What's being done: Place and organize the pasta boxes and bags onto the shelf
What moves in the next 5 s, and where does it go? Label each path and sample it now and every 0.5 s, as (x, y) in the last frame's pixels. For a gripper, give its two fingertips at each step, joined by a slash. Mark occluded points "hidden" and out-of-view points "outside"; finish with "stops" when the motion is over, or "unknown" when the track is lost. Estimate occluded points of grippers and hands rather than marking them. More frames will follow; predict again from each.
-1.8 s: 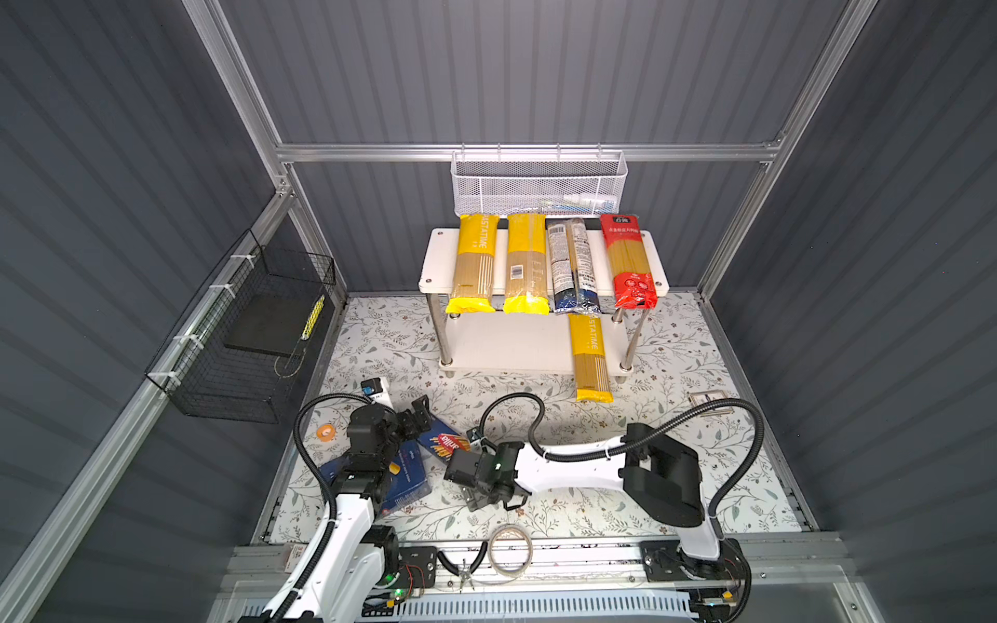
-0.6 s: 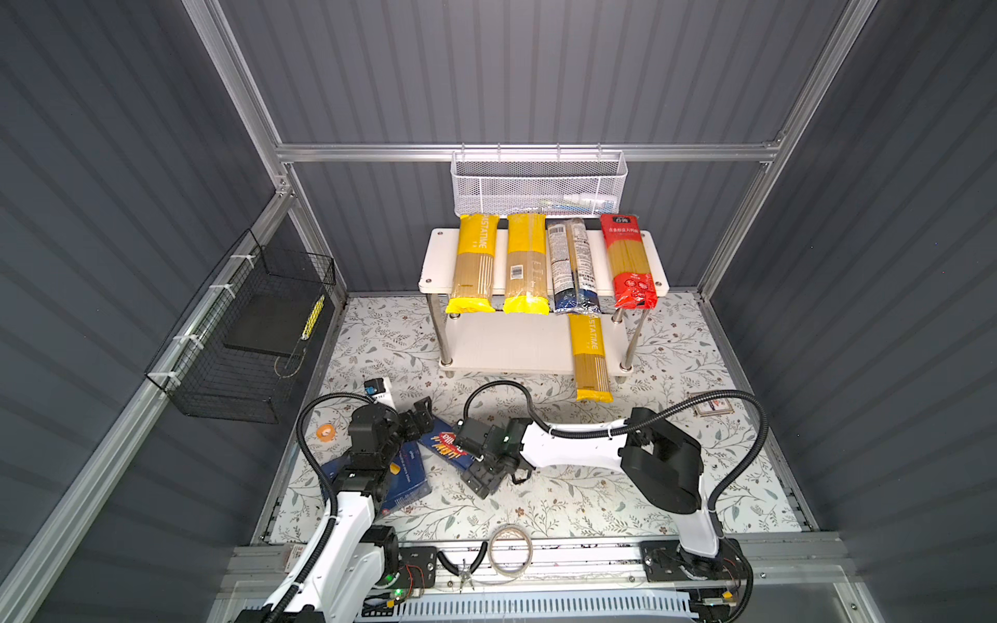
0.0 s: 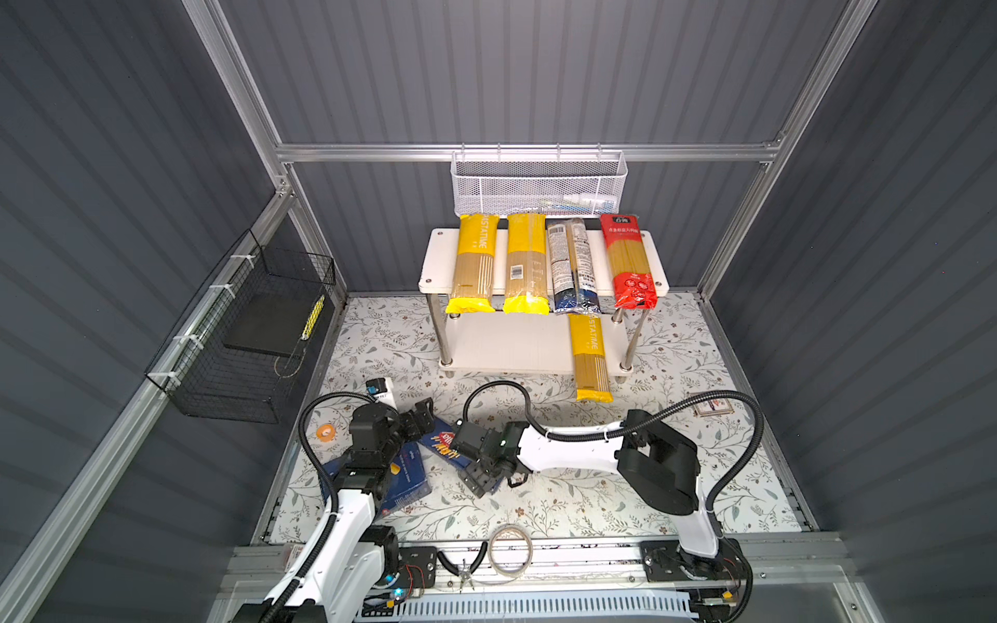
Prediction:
narrow blue spaghetti box: (460, 455) (464, 450) (472, 440) (488, 430) (506, 422) (522, 398) (537, 373) (551, 352) (554, 346) (553, 348) (550, 354)
right gripper: (464, 477)/(483, 458) (469, 472)/(488, 455) (476, 463)/(496, 448) (492, 456)/(513, 442) (513, 450)/(534, 438) (523, 427)/(545, 418) (534, 405)/(557, 398) (541, 384)/(565, 380) (540, 373)/(566, 370) (538, 365)/(566, 363) (534, 360)/(562, 357)

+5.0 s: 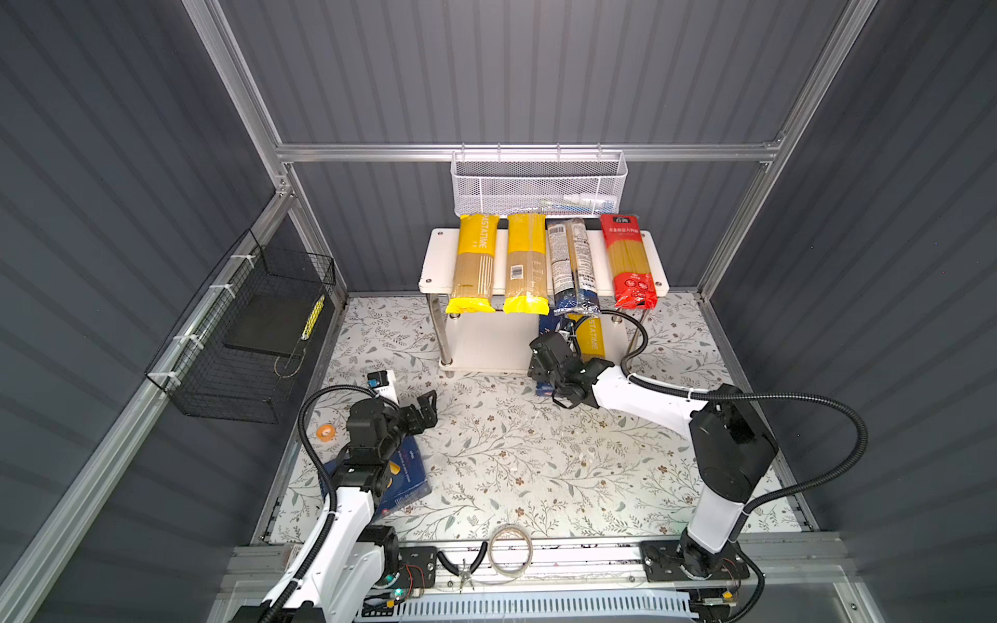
wide blue Barilla pasta box: (377, 477) (377, 477) (377, 477) (377, 477) (377, 477) (376, 473) (370, 475) (369, 475) (390, 465) (432, 453) (453, 448)
left gripper: (435, 391)/(436, 422) (435, 392)/(436, 422) (424, 397)/(431, 423) (423, 405)/(433, 430) (442, 421)/(451, 446) (469, 442)/(472, 466) (465, 452)/(466, 475) (463, 454)/(464, 478) (481, 443)/(482, 469) (504, 429)/(506, 458) (473, 437)/(480, 464)
right gripper: (534, 360)/(562, 357) (523, 411)/(528, 385) (526, 482)/(518, 449) (544, 523)/(526, 485) (568, 517)/(551, 478) (569, 508)/(554, 471) (562, 508)/(543, 472) (556, 506)/(534, 471) (553, 500)/(532, 464) (553, 491)/(532, 458) (535, 475)/(514, 449)

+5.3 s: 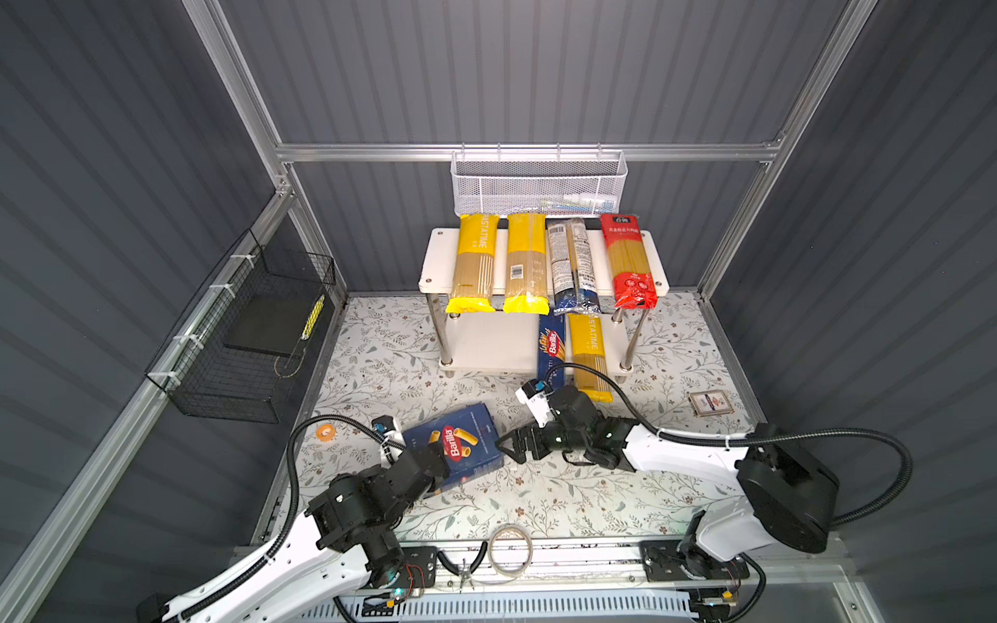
wide blue Barilla pasta box: (453, 447) (453, 447) (456, 446) (456, 445) (456, 445) (457, 445) (458, 444) (463, 442) (473, 437) (483, 435) (489, 428)
left gripper: (435, 450)/(446, 473) (436, 455)/(447, 478) (442, 452)/(453, 475) (441, 441)/(453, 467) (437, 435)/(451, 466) (436, 438)/(451, 469) (438, 443)/(455, 472) (442, 445)/(457, 475) (451, 442)/(466, 468) (466, 442)/(475, 468) (476, 436)/(480, 465)
right gripper: (517, 463)/(497, 442) (506, 459)/(486, 444) (501, 459)/(482, 445) (500, 459)/(480, 445) (498, 460)/(476, 446) (500, 463)/(478, 449) (502, 466)/(481, 452) (503, 467)/(483, 452) (507, 468)/(488, 450) (511, 466)/(497, 444) (513, 462)/(503, 438)

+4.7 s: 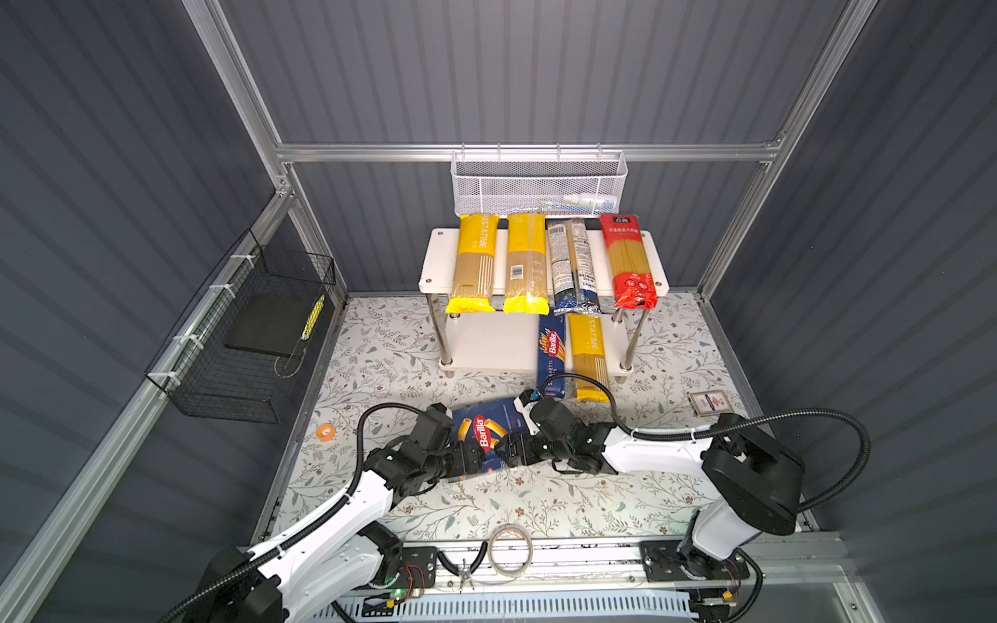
wide blue Barilla pasta box: (488, 435) (490, 424) (494, 412) (500, 390) (501, 370) (502, 361) (501, 354) stops
left gripper: (472, 442)/(478, 470) (478, 432)/(482, 462) (485, 419)/(486, 450) (493, 394)/(493, 425) (494, 372)/(494, 401) (494, 360)/(494, 388) (496, 351)/(496, 379) (498, 343)/(497, 372) (498, 340)/(496, 370) (495, 345)/(494, 373) (489, 350)/(487, 377)
right gripper: (513, 466)/(502, 442) (513, 460)/(503, 435) (513, 452)/(505, 425) (513, 432)/(506, 404) (513, 407)/(508, 379) (513, 395)/(510, 367) (512, 385)/(509, 358) (511, 378)/(509, 351) (511, 376)/(509, 349) (511, 375)/(512, 347) (505, 394)/(497, 368)

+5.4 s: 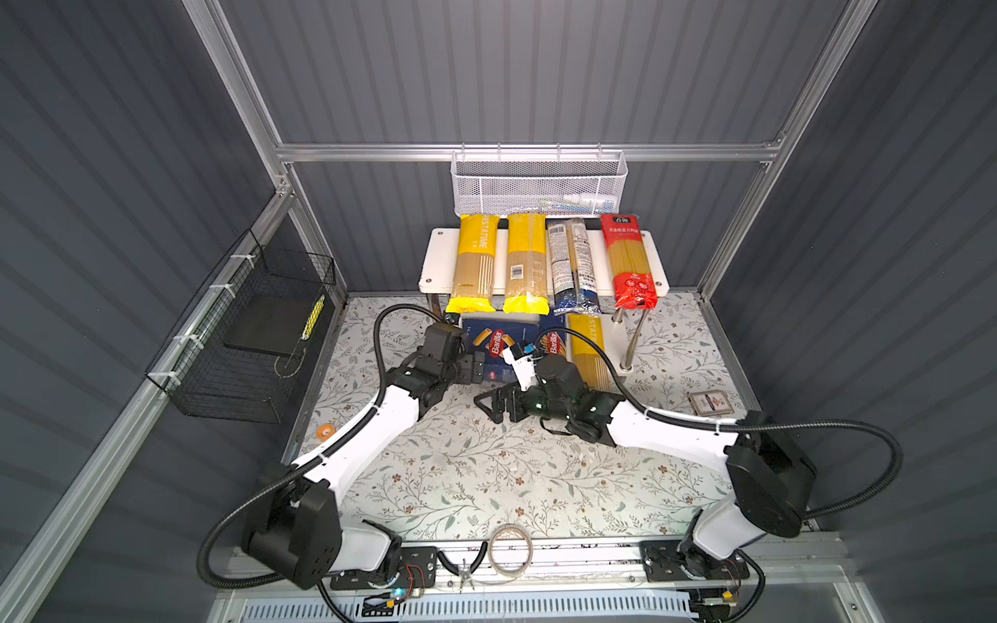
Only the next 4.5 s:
left gripper: (483, 354)/(480, 382) (450, 391)/(452, 422) (425, 403)/(432, 432) (426, 402)/(432, 431) (416, 392)/(424, 419) (392, 384)/(404, 408) (395, 385)/(406, 409) (409, 380)/(415, 409) (421, 377)/(424, 407) (435, 377)/(435, 407)
right gripper: (497, 422)/(475, 399) (472, 414)/(452, 392) (466, 404)/(446, 383) (476, 403)/(456, 382) (509, 412)/(491, 387) (593, 421)/(593, 393) (649, 420)/(661, 393) (650, 406)/(660, 379) (645, 399)/(654, 370) (645, 396)/(654, 366)

